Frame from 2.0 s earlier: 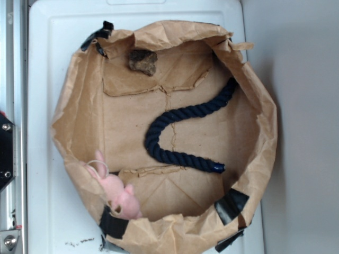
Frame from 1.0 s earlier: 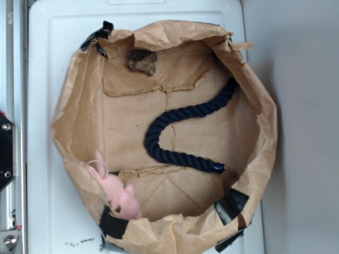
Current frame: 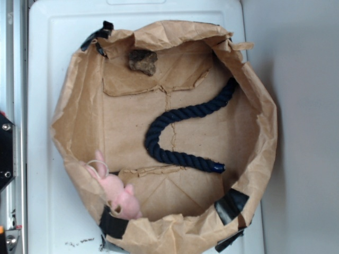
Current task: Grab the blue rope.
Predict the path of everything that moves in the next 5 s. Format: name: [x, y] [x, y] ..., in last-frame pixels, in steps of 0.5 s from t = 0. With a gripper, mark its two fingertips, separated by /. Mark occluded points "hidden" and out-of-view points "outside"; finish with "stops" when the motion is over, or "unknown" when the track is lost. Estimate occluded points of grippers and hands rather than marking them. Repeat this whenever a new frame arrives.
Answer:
black robot gripper: outside outside [79, 135]/[94, 180] [89, 133]/[103, 177] [94, 132]/[108, 176] [148, 117]/[162, 162] [193, 105]/[208, 146] [188, 106]/[204, 145] [166, 100]/[183, 136] [151, 108]/[168, 141] [143, 126]/[160, 156]

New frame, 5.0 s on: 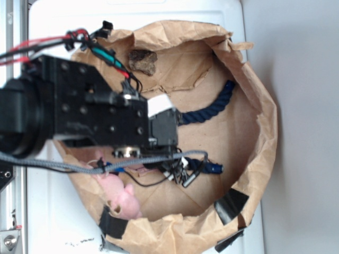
blue rope: [184, 133] [180, 131] [178, 130] [178, 130] [178, 130] [178, 130] [178, 130] [178, 130] [176, 131] [172, 133] [168, 136]
pink plush bunny: [117, 193] [117, 193] [114, 193] [111, 183] [106, 175] stops
black robot gripper: [143, 126]/[160, 156] [120, 152]/[141, 178] [108, 160]/[131, 185] [142, 134]/[165, 161] [194, 87]/[221, 112] [198, 87]/[226, 110] [198, 85]/[226, 108] [192, 94]/[218, 118] [174, 108]/[198, 132] [157, 124]/[176, 143] [140, 140]/[154, 154]

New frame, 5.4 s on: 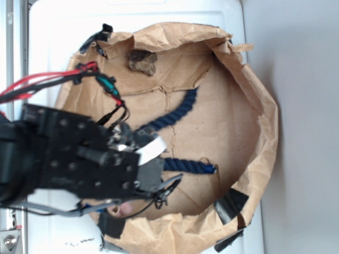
blue rope: [165, 138] [167, 134] [169, 131] [169, 131] [169, 131] [169, 132] [165, 139] [164, 142] [167, 141] [170, 140] [170, 139]
pink plush bunny: [107, 178] [107, 183] [106, 187] [106, 184] stops
black robot gripper: [127, 152]/[137, 163] [117, 158]/[132, 175] [106, 164]/[127, 187] [165, 119]/[188, 145] [178, 108]/[201, 134] [163, 119]/[180, 138] [152, 130]/[162, 143] [150, 135]/[157, 145] [154, 132]/[162, 142] [159, 125]/[169, 138] [156, 123]/[171, 145]

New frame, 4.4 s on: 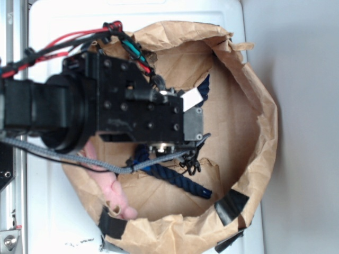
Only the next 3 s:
blue rope: [170, 140] [170, 139] [170, 139] [170, 139] [171, 139] [172, 139] [186, 137]
black robot gripper: [160, 126]/[168, 136] [156, 123]/[171, 145] [155, 123]/[172, 148] [155, 122]/[173, 151] [161, 125]/[173, 142] [164, 126]/[172, 137] [180, 120]/[188, 131]

